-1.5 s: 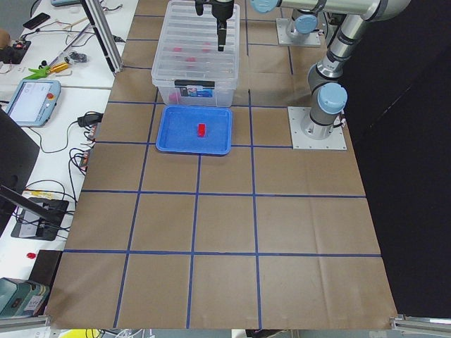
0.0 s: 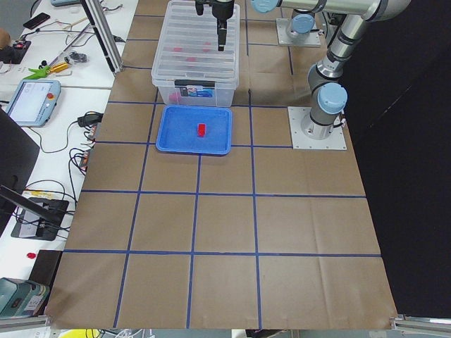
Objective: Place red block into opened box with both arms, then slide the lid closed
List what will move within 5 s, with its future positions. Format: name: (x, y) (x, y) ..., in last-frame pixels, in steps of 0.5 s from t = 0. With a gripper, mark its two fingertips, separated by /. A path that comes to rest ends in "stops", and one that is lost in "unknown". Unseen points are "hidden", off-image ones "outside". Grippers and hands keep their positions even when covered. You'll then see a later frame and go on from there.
red block: (202, 130) (202, 130) (202, 130) (202, 130) (202, 130) (202, 130) (202, 130) (202, 130) (202, 130) (202, 126) (202, 114)
clear ribbed plastic lid: (199, 37) (200, 34) (200, 29) (202, 24) (202, 21) (202, 18) stops
robot's left gripper: (221, 51)/(220, 37) (221, 51)/(220, 37) (221, 51)/(220, 37) (219, 52)/(221, 38) (211, 62)/(223, 50) (193, 80)/(212, 74) (183, 96)/(203, 94) (184, 113)/(204, 111) (190, 126)/(208, 124) (194, 131)/(209, 130) (198, 128)/(205, 128)
robot's right gripper: (212, 8)/outside (211, 5)/outside (212, 1)/outside outside outside outside outside outside outside outside outside

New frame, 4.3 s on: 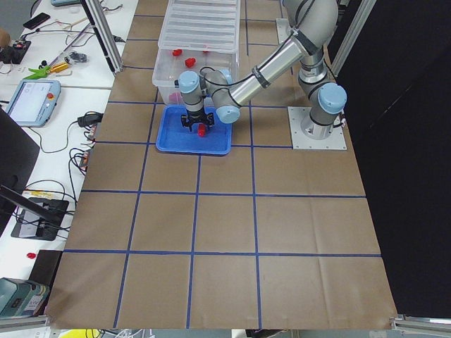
red block: (202, 130) (202, 118) (202, 106) (201, 91) (200, 75) hidden hidden hidden hidden hidden hidden
robot's left gripper: (192, 130)/(209, 128) (197, 131)/(207, 130) (199, 116)/(206, 115) (200, 88)/(208, 87) (199, 71)/(207, 71) (196, 80)/(202, 80) (198, 89)/(204, 89) (194, 87)/(208, 86) (194, 65)/(212, 64) (203, 46)/(222, 42) (207, 44)/(221, 34)

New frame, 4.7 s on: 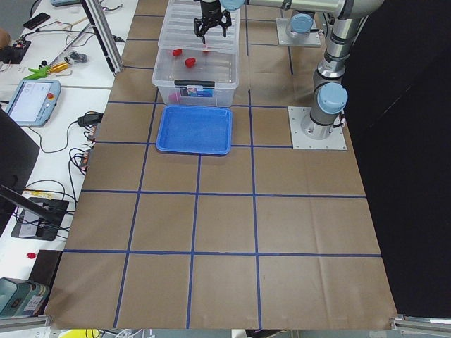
clear ribbed plastic lid: (202, 15) (202, 15) (202, 15) (202, 15) (202, 15) (202, 18) (202, 20) (201, 25) (201, 29) (200, 31) (200, 34)
robot's left gripper: (205, 45)/(224, 38) (208, 43)/(217, 32) (209, 43)/(211, 30) stops
robot's right gripper: outside outside outside outside outside outside outside outside outside (220, 2)/outside (219, 4)/outside

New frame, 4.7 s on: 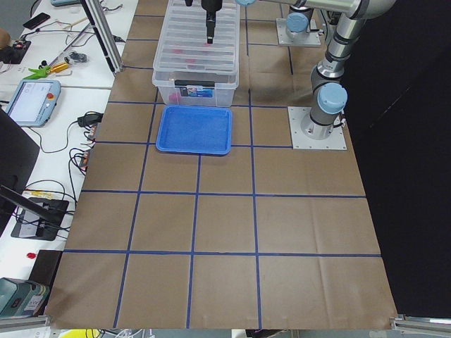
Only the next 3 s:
robot's right gripper: (220, 2)/outside (219, 5)/outside (219, 5)/outside outside outside outside outside

